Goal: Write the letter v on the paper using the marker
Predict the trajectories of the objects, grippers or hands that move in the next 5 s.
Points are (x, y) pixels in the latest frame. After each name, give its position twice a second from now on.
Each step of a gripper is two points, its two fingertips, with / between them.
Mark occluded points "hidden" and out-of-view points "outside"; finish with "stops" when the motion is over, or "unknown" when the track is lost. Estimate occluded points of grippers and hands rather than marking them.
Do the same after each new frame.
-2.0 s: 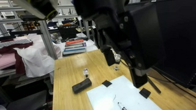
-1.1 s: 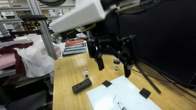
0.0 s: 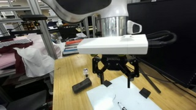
black and white marker: (125, 109) (125, 109) (125, 109) (125, 109) (125, 109) hidden hidden hidden hidden hidden (119, 109)
gripper: (128, 86)/(104, 83) (123, 97)/(103, 97) (127, 101)/(108, 102) (127, 103)/(109, 104) (134, 107)/outside (137, 109)/outside outside outside outside outside outside

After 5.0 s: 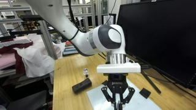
black and white marker: (119, 109) hidden hidden hidden hidden hidden hidden (122, 105) (124, 102) (124, 102) (122, 105)
gripper: outside outside/(112, 109) outside/(111, 109) outside outside outside outside outside/(121, 109) (128, 107)/(124, 107) (126, 108)/(122, 107) outside/(119, 109)

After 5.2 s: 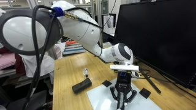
black and white marker: (121, 106) (121, 106) (123, 107) (128, 108) (133, 109) (135, 107) (135, 97) (133, 92) (130, 93) stops
gripper: outside outside outside outside outside outside (141, 101)/(137, 100) (134, 95)/(131, 94) (135, 95)/(127, 95) stops

